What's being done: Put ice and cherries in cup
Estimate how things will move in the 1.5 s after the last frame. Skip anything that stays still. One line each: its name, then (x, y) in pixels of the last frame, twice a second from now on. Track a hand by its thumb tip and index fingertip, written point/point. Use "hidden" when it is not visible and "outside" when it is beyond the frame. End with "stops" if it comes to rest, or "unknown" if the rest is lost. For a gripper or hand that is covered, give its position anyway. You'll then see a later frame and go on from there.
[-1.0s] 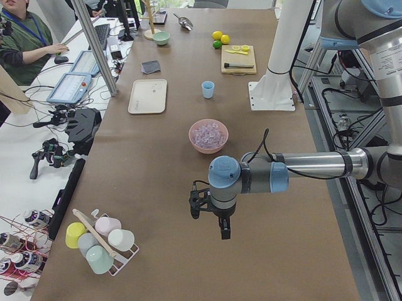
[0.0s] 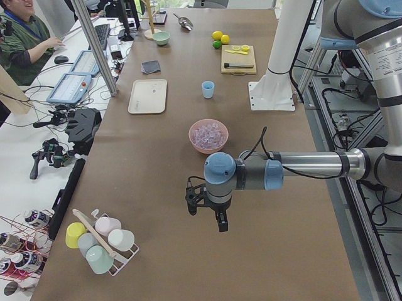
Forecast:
thin rod with green handle: (69, 28) (58, 20) (48, 15) (39, 13)
person's hand: (60, 40)/(65, 45) (52, 37)/(58, 43) (46, 35)/(54, 41) (44, 34)/(54, 37)

